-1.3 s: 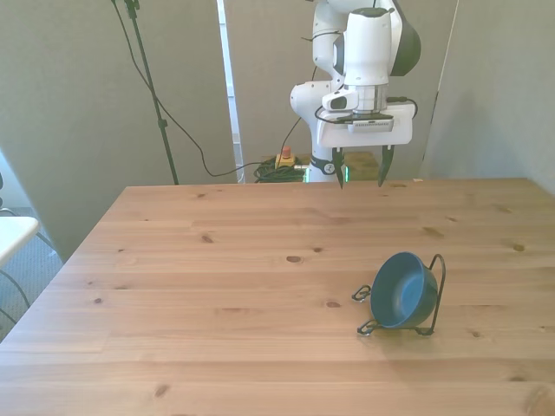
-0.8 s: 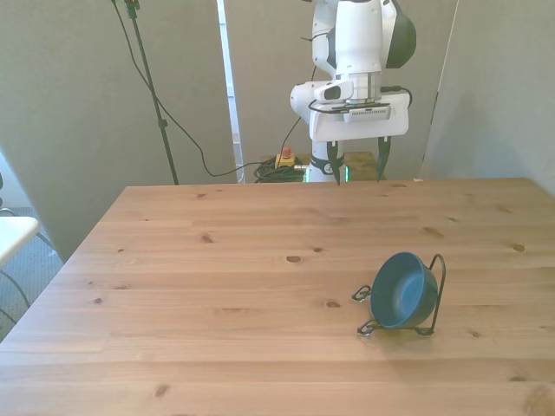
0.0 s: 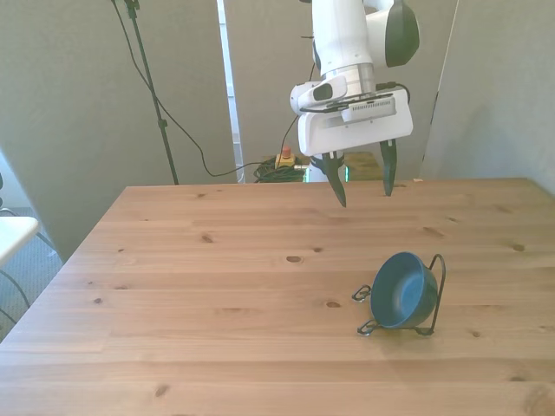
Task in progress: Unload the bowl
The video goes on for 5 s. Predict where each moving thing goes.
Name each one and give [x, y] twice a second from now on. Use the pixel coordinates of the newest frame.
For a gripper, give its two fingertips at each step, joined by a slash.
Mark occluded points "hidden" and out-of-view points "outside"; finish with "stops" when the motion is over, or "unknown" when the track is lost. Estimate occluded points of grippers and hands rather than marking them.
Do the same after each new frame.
blue bowl: [404, 290] [404, 290] [404, 290] [404, 290] [404, 290] [404, 290] [404, 290] [404, 289] [406, 287] [403, 258] [392, 236]
gripper: [345, 201]/[386, 191] [350, 246]/[391, 230] [358, 264]/[391, 241] [368, 274]/[397, 247] [384, 280]/[408, 250] [399, 281]/[418, 250] [399, 272]/[409, 253] [397, 262]/[401, 255] [401, 260]/[401, 260] [410, 241]/[411, 241] [406, 203]/[406, 203]

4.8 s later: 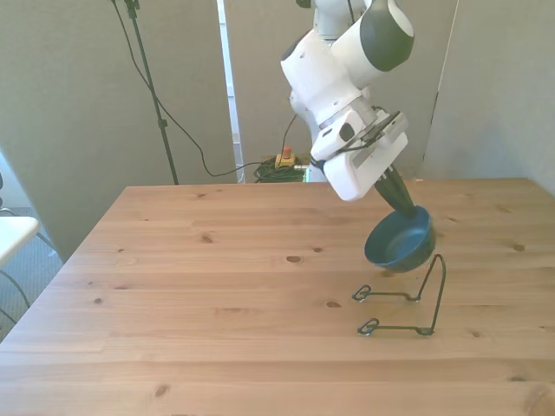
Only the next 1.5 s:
blue bowl: [401, 240] [382, 231] [370, 234] [362, 234]
gripper: [409, 217]/[409, 217] [397, 206]/[397, 206] [391, 215]/[391, 215] [388, 221]/[388, 221]

